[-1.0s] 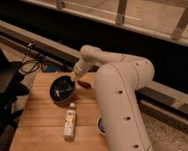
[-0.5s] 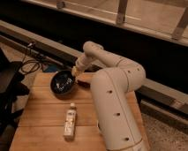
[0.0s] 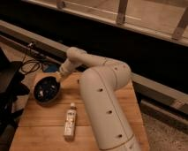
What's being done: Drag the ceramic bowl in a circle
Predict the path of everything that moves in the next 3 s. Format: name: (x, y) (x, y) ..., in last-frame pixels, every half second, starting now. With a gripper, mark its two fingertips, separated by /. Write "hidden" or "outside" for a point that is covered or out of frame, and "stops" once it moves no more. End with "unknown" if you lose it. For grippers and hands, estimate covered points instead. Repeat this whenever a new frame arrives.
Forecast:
black ceramic bowl: (47, 91) (38, 98) (51, 96) (67, 88) (66, 85) (54, 88) (53, 91)
robot's right gripper: (60, 82)/(61, 81) (52, 90)/(53, 90) (62, 89)/(63, 89) (81, 82)/(82, 82) (78, 78)/(79, 78) (65, 82)/(66, 81) (67, 84)/(68, 84)

